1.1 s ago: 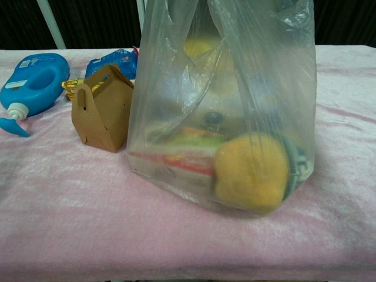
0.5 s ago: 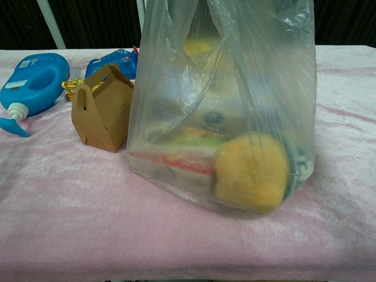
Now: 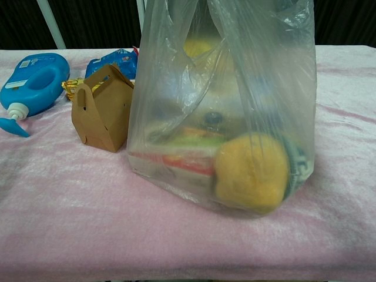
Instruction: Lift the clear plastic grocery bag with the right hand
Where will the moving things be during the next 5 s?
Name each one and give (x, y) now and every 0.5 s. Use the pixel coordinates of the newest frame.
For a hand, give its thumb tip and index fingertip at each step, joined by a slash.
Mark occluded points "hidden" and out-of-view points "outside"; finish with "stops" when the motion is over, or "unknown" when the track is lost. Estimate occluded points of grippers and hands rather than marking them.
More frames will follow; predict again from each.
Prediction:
clear plastic bag of groceries: (223, 100) (223, 100) (223, 100) (219, 100) (217, 100) (217, 99) (212, 93) (214, 90) (220, 92) (228, 90) (200, 62)
right black robot hand: outside outside (336, 22)/(352, 0) (230, 23)/(245, 0) (189, 0)/(205, 1) (185, 0)/(196, 4) outside outside outside outside outside

